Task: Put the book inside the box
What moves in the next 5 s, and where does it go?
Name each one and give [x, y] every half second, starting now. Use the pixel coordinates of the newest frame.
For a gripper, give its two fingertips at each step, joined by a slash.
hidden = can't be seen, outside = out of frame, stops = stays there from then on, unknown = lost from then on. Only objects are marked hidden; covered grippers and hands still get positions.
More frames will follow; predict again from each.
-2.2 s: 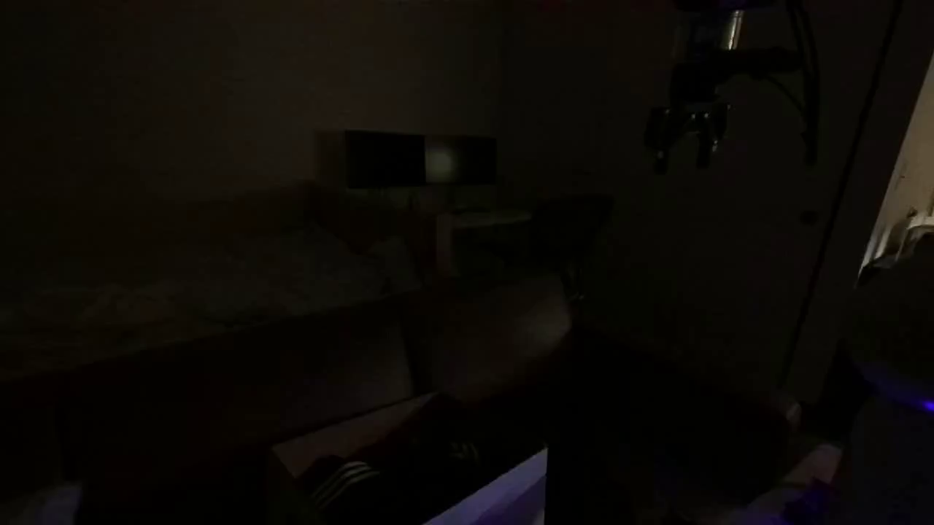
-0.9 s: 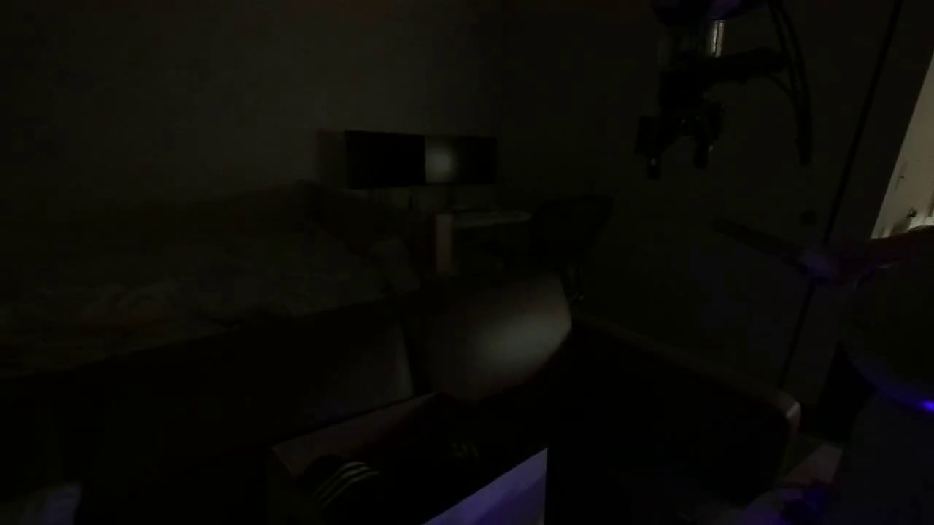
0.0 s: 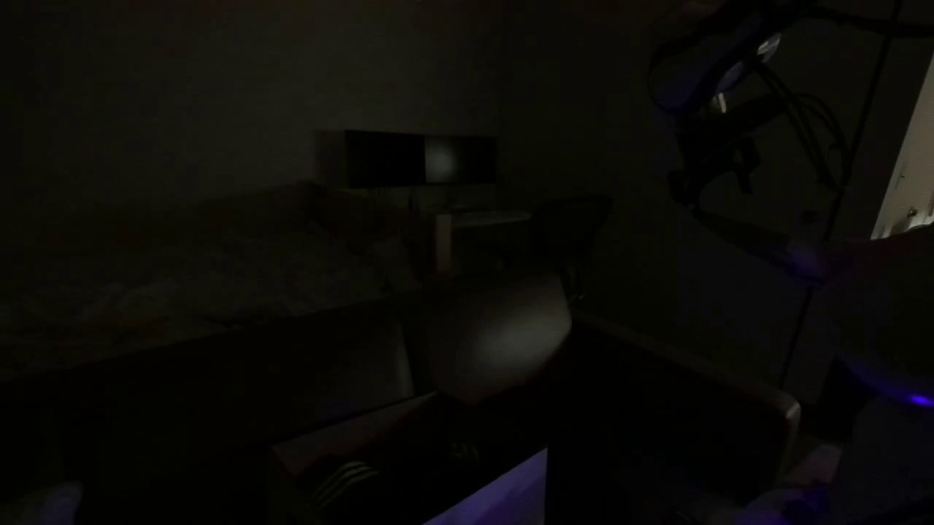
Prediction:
dark book with a label: [760, 245] [758, 239] [763, 236] [757, 237] [750, 238] [702, 227] [655, 213] [610, 213] [572, 225] [535, 238] [504, 261]
gripper: [746, 194]/[701, 217] [765, 199]/[723, 227] [766, 193]/[728, 222] [753, 203]/[735, 217] [740, 212]/[728, 219] [703, 202]/[692, 208] [658, 184]/[648, 190] [610, 185]/[601, 189] [573, 181]/[565, 186] [536, 194]/[530, 200] [504, 222]/[500, 228]

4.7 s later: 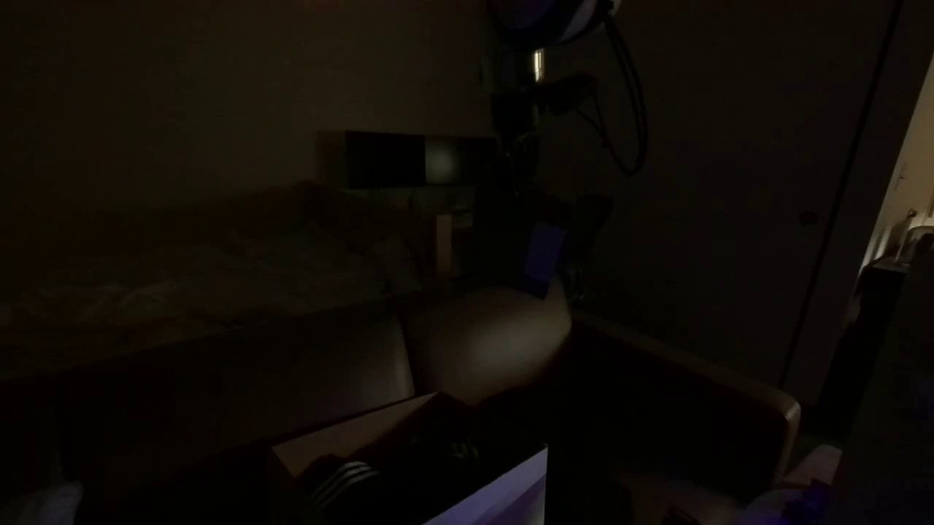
dark book with a label: [522, 242] [495, 271] [485, 316] [476, 348] [467, 380] [458, 411] [456, 421] [453, 430] stops
gripper: [525, 202]/[519, 208] [496, 236]/[492, 242] [483, 284]/[479, 291] [469, 320]/[466, 326] [456, 352]/[454, 360] [453, 383]/[451, 391] [452, 397]/[450, 406] [447, 400]/[443, 410] [445, 405]/[442, 415] [446, 404]/[442, 415] [458, 391]/[451, 418]

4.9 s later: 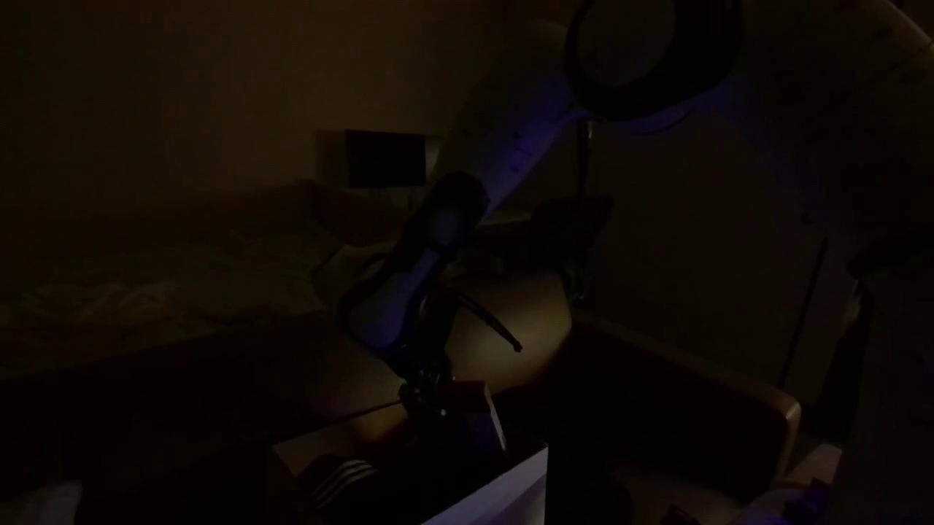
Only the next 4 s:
dark book with a label: [454, 430] [451, 433] [449, 436] [442, 461] [438, 474] stops
gripper: [457, 393]/[450, 417] [459, 382]/[450, 420] [446, 371]/[436, 410] [429, 350]/[417, 389] [440, 322]/[426, 358] [477, 268]/[465, 297] [533, 222]/[524, 245] [606, 204]/[592, 223] [627, 204]/[610, 221]

